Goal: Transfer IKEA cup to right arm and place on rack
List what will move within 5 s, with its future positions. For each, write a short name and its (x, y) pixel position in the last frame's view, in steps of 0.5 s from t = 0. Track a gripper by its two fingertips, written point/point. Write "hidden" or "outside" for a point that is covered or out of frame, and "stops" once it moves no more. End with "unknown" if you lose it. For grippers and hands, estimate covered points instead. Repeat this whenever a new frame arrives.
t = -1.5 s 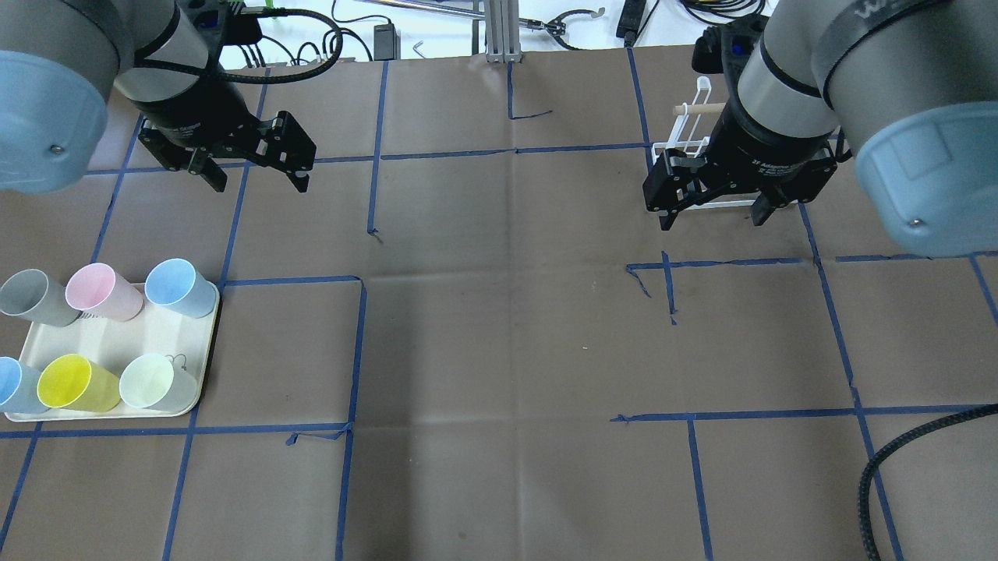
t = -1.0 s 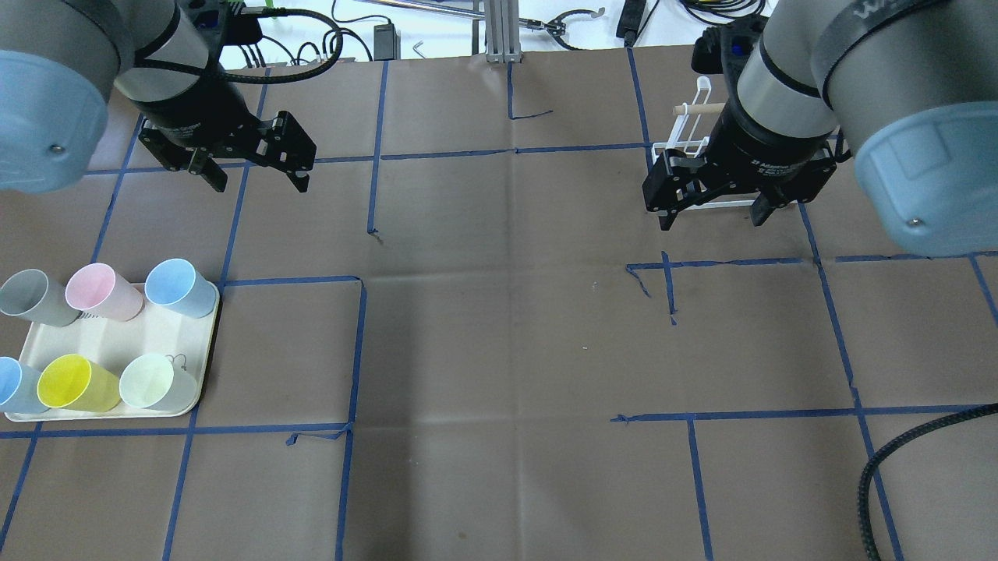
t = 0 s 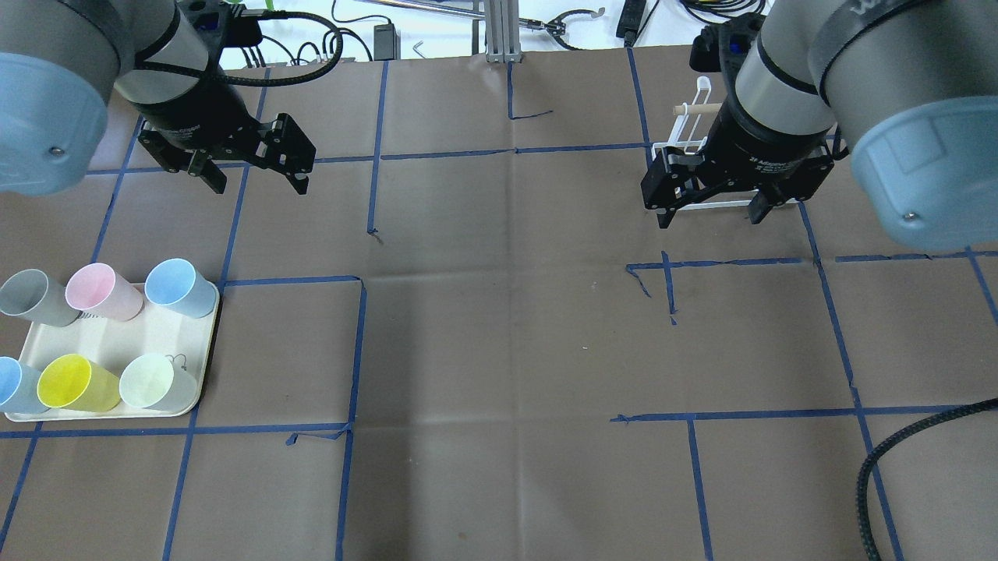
light blue cup: (182, 288) (182, 288) (182, 288) (182, 288) (182, 288) (182, 288) (182, 288) (176, 271) (163, 230) (149, 188) (228, 116)
robot's left gripper: (227, 187)/(302, 188) (210, 190)/(283, 194) (108, 214)/(179, 212) (102, 227)/(168, 225) (150, 255)/(207, 253) (176, 286)/(230, 283) (171, 293)/(220, 291) (181, 292)/(199, 291) (172, 267)/(174, 267) (149, 194)/(150, 195) (237, 113)/(239, 113)
robot's right gripper: (664, 222)/(746, 219) (663, 223)/(746, 220) (664, 221)/(747, 217) (664, 221)/(746, 217) (663, 222)/(746, 219) (663, 225)/(745, 222) (645, 213)/(723, 212) (581, 184)/(647, 195) (547, 134)/(600, 169) (552, 121)/(583, 180) (568, 126)/(586, 192)

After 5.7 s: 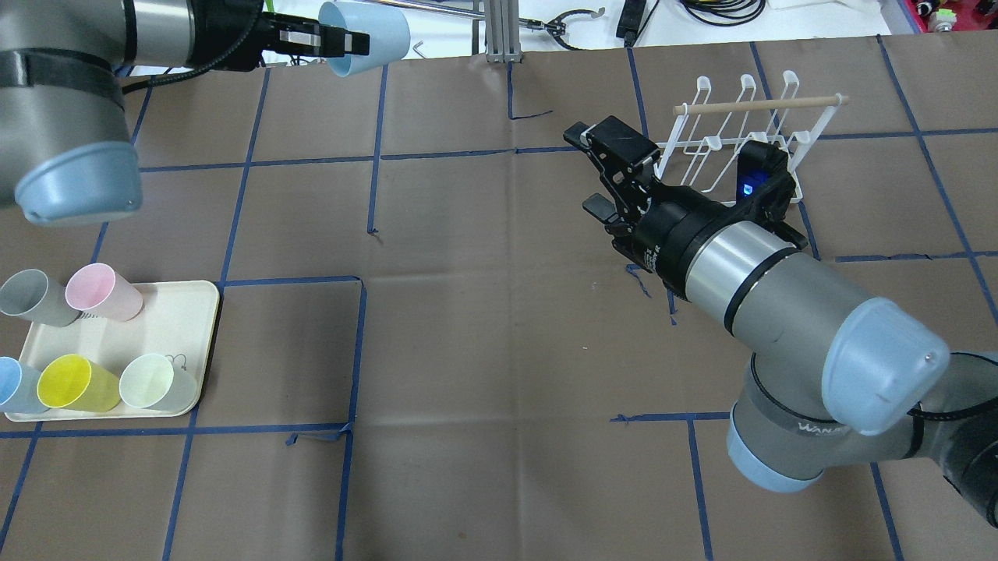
light blue cup: (366, 36) (419, 82) (472, 125) (483, 136) stops
robot's left gripper: (367, 44)/(368, 44) (420, 106)/(421, 107) (476, 154)/(477, 154) (487, 163)/(488, 165) (488, 167)/(489, 168) (488, 166)/(489, 167) (488, 167)/(489, 168) (487, 166)/(488, 167) (487, 166)/(488, 167) (483, 159)/(489, 165) (449, 142)/(491, 174)
robot's right gripper: (572, 131)/(588, 196) (582, 133)/(591, 201) (580, 142)/(578, 214) (552, 154)/(555, 224) (530, 130)/(535, 199) (520, 104)/(525, 174) (499, 92)/(506, 162) (493, 96)/(501, 165) (486, 105)/(493, 159) stops

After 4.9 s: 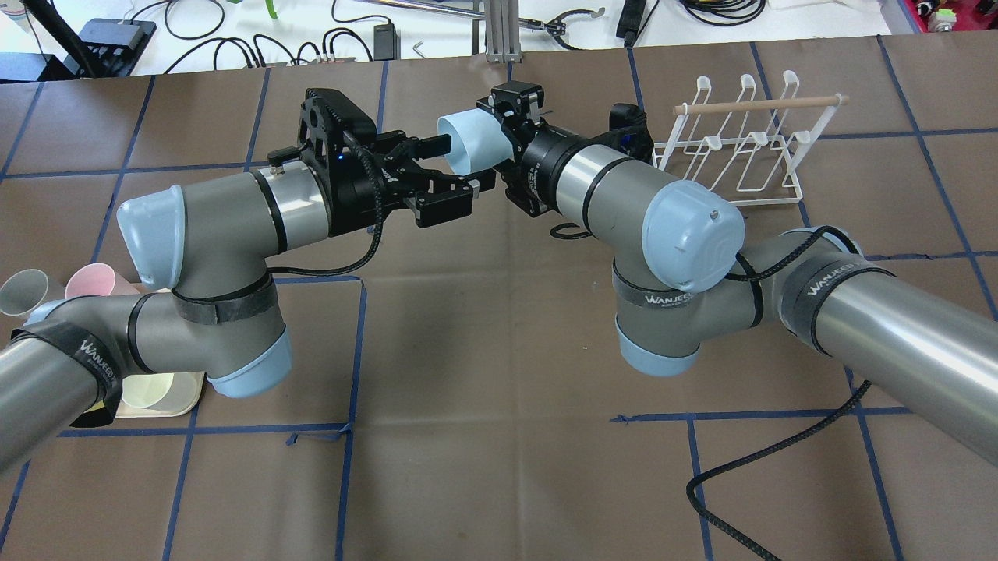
light blue cup: (480, 139) (488, 132) (537, 99) (609, 68) (671, 46) (704, 32) (720, 39) (721, 53) (711, 65) (700, 83) (693, 102)
robot's left gripper: (454, 144)/(494, 174) (375, 115)/(420, 141) (317, 101)/(368, 114) (275, 83)/(332, 80) (261, 106)/(329, 99) (224, 159)/(301, 153) (170, 190)/(250, 186) (85, 280)/(162, 278) (70, 326)/(142, 326) (100, 352)/(166, 353) (129, 375)/(189, 375)
robot's right gripper: (484, 104)/(491, 154) (491, 97)/(497, 147) (545, 58)/(553, 108) (609, 27)/(628, 69) (661, 13)/(695, 36) outside/(732, 2) (702, 20)/(744, 21) (703, 40)/(743, 41) (692, 49)/(732, 50) (681, 57)/(731, 59) (683, 43)/(739, 45)

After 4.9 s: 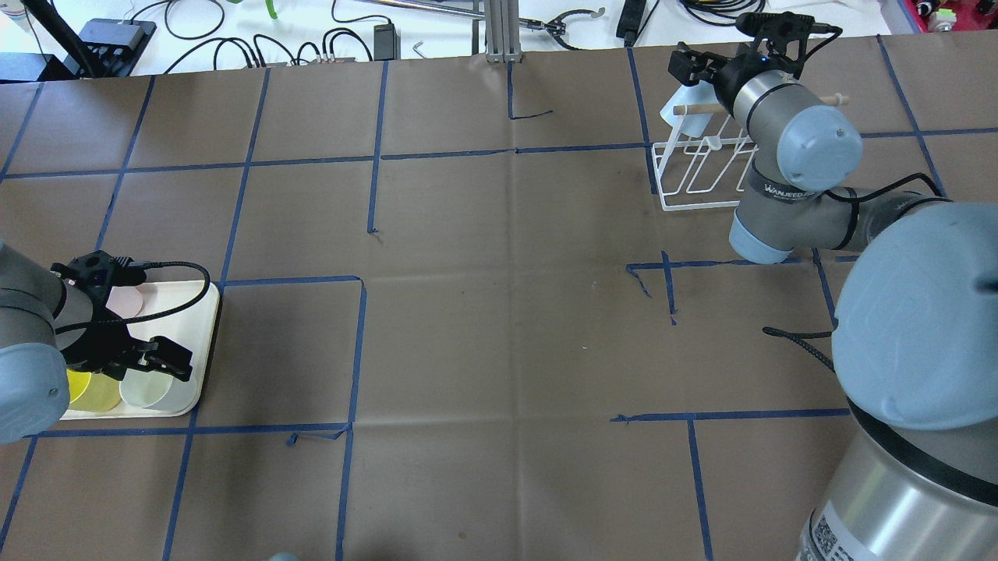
white cup: (157, 383) (157, 383) (155, 383) (128, 370) (83, 300) (84, 164) (202, 78) (312, 46) (397, 52) (447, 88) (479, 115)
robot's left gripper: (125, 373)/(186, 373) (139, 384)/(197, 384) (144, 393)/(187, 393) (157, 381)/(158, 381) (101, 303)/(103, 303) (84, 155)/(85, 155) (218, 62)/(219, 62) (318, 36)/(319, 36) (409, 69)/(410, 70) (453, 113)/(454, 113) (484, 141)/(485, 142)
robot's right gripper: (682, 47)/(738, 49) (687, 9)/(749, 10) (662, 5)/(726, 19) (590, 59)/(642, 91) (569, 67)/(600, 120) (578, 70)/(585, 137) (557, 83)/(559, 152) (557, 83)/(558, 152) (561, 82)/(555, 154) (562, 86)/(556, 158) (544, 90)/(542, 163)

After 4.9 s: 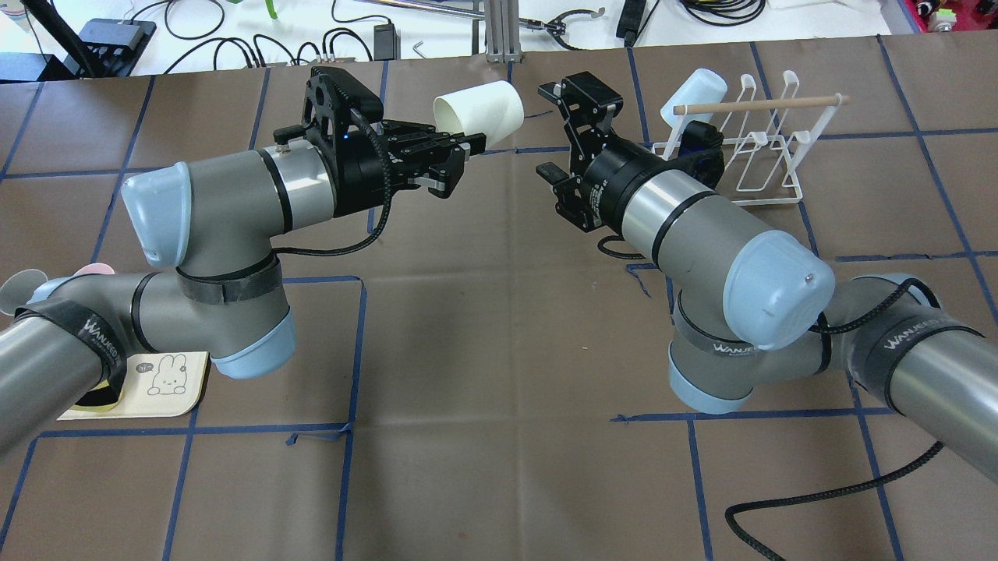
white cup: (479, 114) (480, 118) (480, 118) (480, 118) (480, 118) (479, 119) (478, 121) (477, 122) (477, 122) (479, 120) (524, 83)
robot's left gripper: (483, 138)/(484, 139) (485, 145)/(487, 146) (485, 145)/(487, 146) (485, 144)/(487, 145) (485, 144)/(487, 145) (485, 144)/(487, 145) (485, 144)/(487, 145) (485, 144)/(487, 145) (472, 133)/(496, 149) (437, 124)/(483, 149) (362, 104)/(411, 120)
robot's right gripper: (547, 90)/(543, 163) (525, 98)/(525, 169) (496, 90)/(501, 161) (488, 71)/(493, 142) (487, 73)/(491, 142) (486, 78)/(491, 147) (483, 79)/(488, 147) (481, 84)/(486, 142) (480, 87)/(484, 138) (480, 86)/(484, 137) (515, 52)/(516, 104)

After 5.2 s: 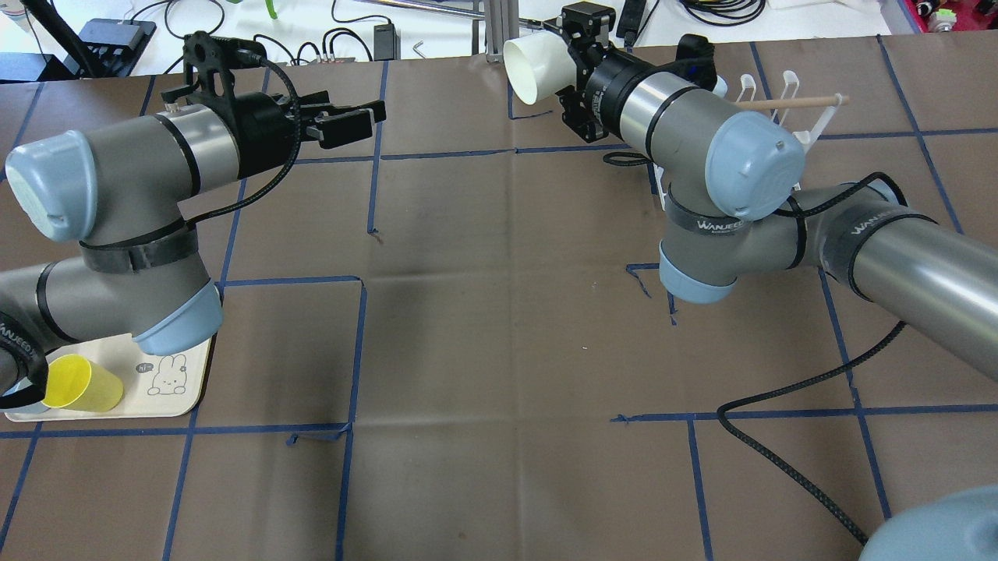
white cup: (544, 65) (631, 44) (717, 22) (753, 23) (784, 25) (796, 38) (789, 64) (775, 94) stops
robot's left gripper: (332, 97)/(384, 107) (277, 72)/(337, 65) (226, 128)/(299, 124) (220, 172)/(296, 166) (237, 195)/(312, 188) stops
robot's right gripper: (551, 25)/(551, 78) outside/(644, 30) outside/(742, 5) outside outside (778, 12)/(818, 16) (776, 38)/(815, 41) (777, 43)/(828, 48) (786, 20)/(843, 27) (777, 21)/(839, 29) (749, 79)/(818, 87)

